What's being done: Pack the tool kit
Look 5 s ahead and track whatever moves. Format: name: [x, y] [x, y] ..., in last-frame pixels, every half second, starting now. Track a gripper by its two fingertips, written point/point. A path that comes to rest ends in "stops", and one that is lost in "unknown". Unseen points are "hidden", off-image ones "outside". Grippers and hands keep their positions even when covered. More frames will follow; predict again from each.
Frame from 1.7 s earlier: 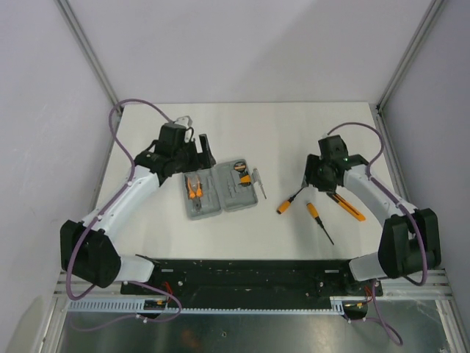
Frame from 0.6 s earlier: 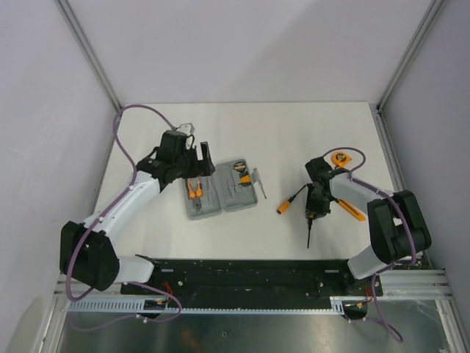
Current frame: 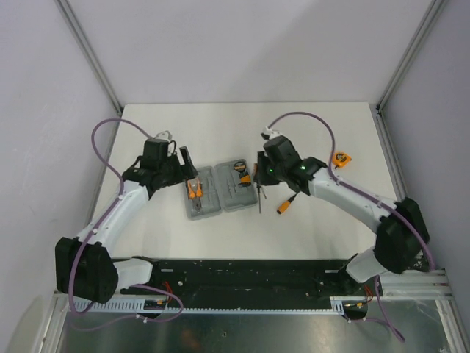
long orange-handled screwdriver: [258, 189] [241, 189] [224, 189] [208, 190] stops
robot's left gripper: [176, 178]/[196, 172] [172, 175]/[187, 168] [172, 175]/[187, 168] [172, 175]/[186, 169] [172, 176]/[187, 169] [172, 177]/[189, 169] [187, 174]/[195, 170] [202, 174]/[207, 172] [207, 175]/[209, 174] stops
robot's right gripper: [255, 179]/[259, 178] [205, 168]/[209, 167] [202, 174]/[205, 173] [202, 184]/[205, 184] [198, 183]/[208, 182] [199, 179]/[211, 177] [215, 187]/[218, 187] [215, 195]/[218, 194] [211, 199]/[214, 198] [213, 201]/[213, 201] [211, 201]/[211, 201]

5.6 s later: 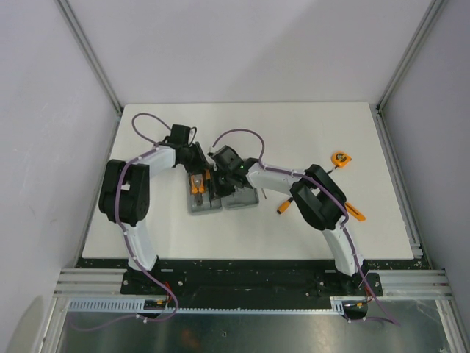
robot's left gripper: [206, 171]/[211, 168] [202, 170]/[212, 165] [196, 164]/[204, 160] [200, 169]/[204, 166] stops

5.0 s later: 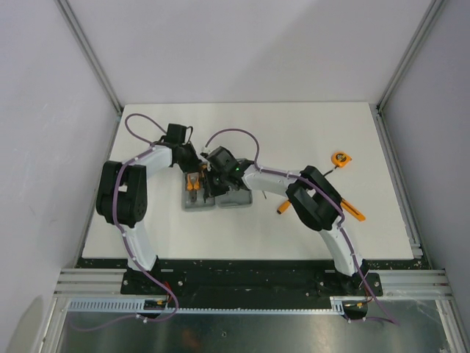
orange-handled screwdriver: [291, 199] [291, 199] [291, 199] [291, 199] [291, 199] [290, 198] [283, 190] [276, 183] [258, 175] [223, 172] [210, 179]
robot's left gripper: [203, 170]/[203, 170] [203, 169]/[203, 169] [196, 168]/[204, 163] [206, 156]/[219, 153] [218, 175]/[236, 175] [190, 167]/[213, 161] [171, 180]/[193, 170] [166, 192]/[187, 181] stops
robot's right gripper: [206, 198]/[206, 198] [205, 199]/[205, 199] [213, 180]/[221, 180] [276, 168]/[285, 170] [290, 190]/[306, 194] [278, 198]/[290, 205] [279, 204]/[283, 206] [282, 202]/[287, 203] [257, 180]/[262, 181] [218, 185]/[223, 185] [205, 190]/[209, 190]

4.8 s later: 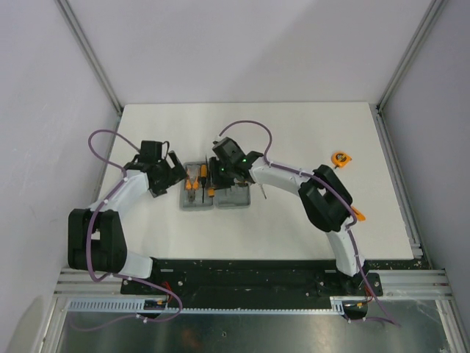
grey tool case: [215, 185] [216, 185] [218, 184] [219, 184] [222, 184] [226, 185] stops
long orange-handled screwdriver: [203, 183] [203, 183] [205, 183] [206, 184] [209, 184] [212, 185] stops
orange-handled screwdriver: [209, 176] [210, 183] [211, 183] [212, 182] [215, 182] [218, 184] [218, 184] stops
robot's left gripper: [166, 190]/[186, 177] [166, 188]/[186, 175] [168, 183]/[187, 170] [169, 180]/[188, 167] [170, 180]/[189, 167] [171, 179]/[190, 167] [178, 177]/[195, 166] [201, 165]/[213, 159] [212, 163]/[215, 162] stops
robot's right gripper: [207, 188]/[212, 188] [207, 194]/[211, 194] [209, 193]/[214, 194] [209, 190]/[214, 191] [214, 193]/[219, 193] [213, 193]/[224, 191] [220, 188]/[223, 187] [223, 191]/[224, 190] [220, 178]/[221, 178] [219, 178]/[220, 178] [219, 182]/[220, 182]

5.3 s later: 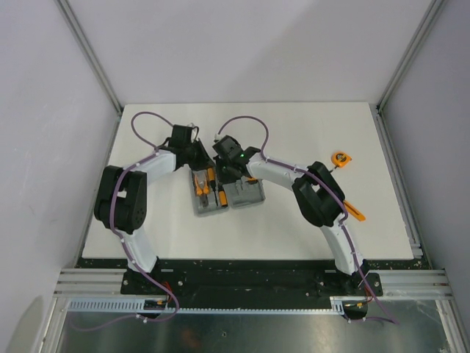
robot's left gripper: [214, 165]/[215, 164] [218, 167]/[218, 167] [217, 170]/[217, 170] [217, 170]/[217, 170] [218, 170]/[218, 170] [218, 171]/[218, 171] [218, 171]/[218, 171] [208, 154]/[220, 149] [186, 149]/[208, 142] [182, 159]/[203, 152] [182, 161]/[203, 154]
robot's right gripper: [220, 183]/[220, 183] [219, 178]/[220, 178] [221, 190]/[225, 190] [221, 191]/[223, 191] [219, 194]/[221, 194] [219, 194]/[221, 194] [219, 194]/[221, 193] [229, 172]/[238, 172] [310, 164]/[331, 174] [349, 180]/[356, 187] [326, 192]/[330, 195]

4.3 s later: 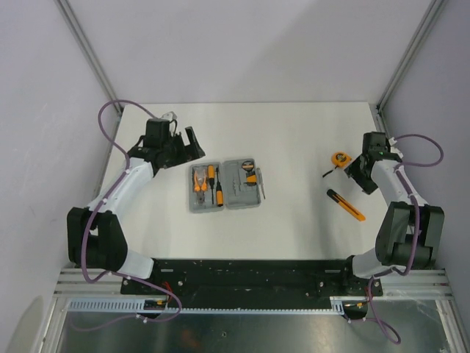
orange and black utility knife: [346, 205] [346, 205] [341, 207] [341, 207] [341, 207] [341, 207] [321, 200] [268, 176] [237, 171] [232, 184] [232, 186]
robot's left gripper: [182, 160]/[203, 153] [182, 160]/[202, 153] [183, 163]/[204, 156] [181, 167]/[201, 158] stops
robot's right gripper: [350, 177]/[363, 189] [338, 190]/[341, 193] [308, 208]/[312, 210] [322, 186]/[338, 204] [332, 199]/[343, 218] [338, 206]/[341, 212] [323, 200]/[327, 205] [265, 172]/[270, 174] [228, 175]/[234, 175] [229, 186]/[234, 185] [229, 188]/[235, 187]

